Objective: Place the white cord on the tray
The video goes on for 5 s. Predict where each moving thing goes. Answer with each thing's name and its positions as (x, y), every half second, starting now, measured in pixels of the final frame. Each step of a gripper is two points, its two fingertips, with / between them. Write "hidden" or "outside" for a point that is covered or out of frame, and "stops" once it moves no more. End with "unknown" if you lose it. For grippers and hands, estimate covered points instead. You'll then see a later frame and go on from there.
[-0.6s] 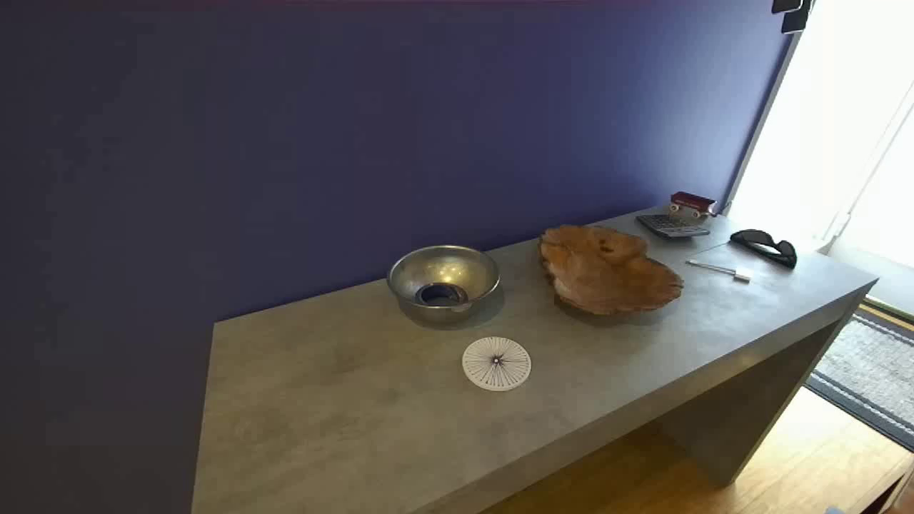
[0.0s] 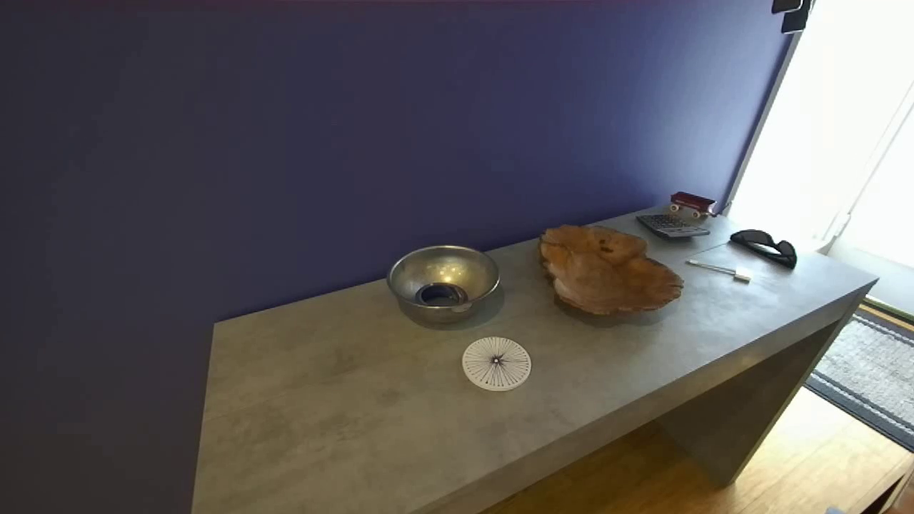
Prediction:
gripper: (794, 30)/(784, 13) (794, 30)/(784, 13) (794, 30)/(784, 13) (793, 33)/(784, 16) (772, 139)/(745, 138) (780, 177)/(753, 185) (748, 194)/(724, 196) (760, 221)/(737, 231) (759, 235)/(746, 249) (736, 238)/(730, 259) (738, 251)/(733, 273)

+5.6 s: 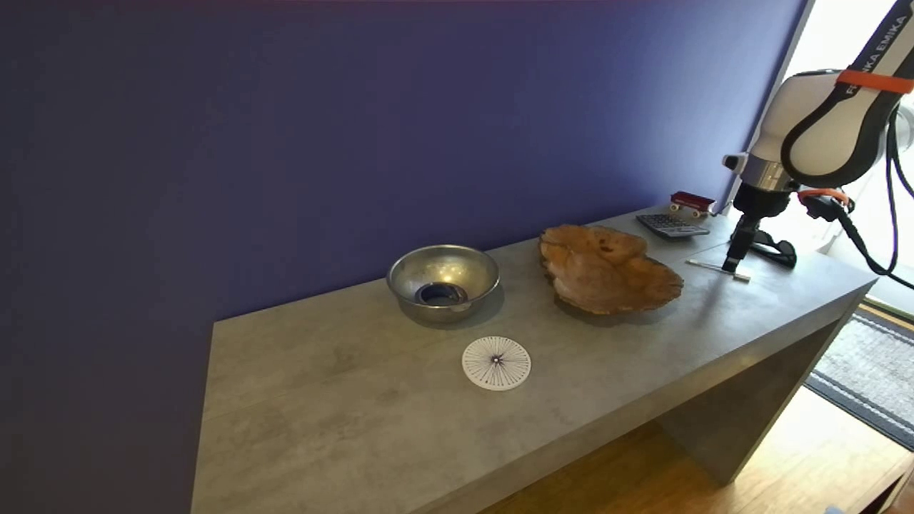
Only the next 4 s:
white cord with plug: (720, 270) (720, 270) (720, 270) (717, 257) (704, 239) (677, 240) (644, 243) (611, 255) (588, 283)
gripper: (734, 251)/(727, 271) (733, 260)/(727, 277) (727, 267)/(724, 273) (724, 268)/(724, 269) (703, 238)/(703, 239) (687, 243)/(687, 245) (645, 247)/(645, 248) (614, 251)/(614, 253) (587, 292)/(587, 296)

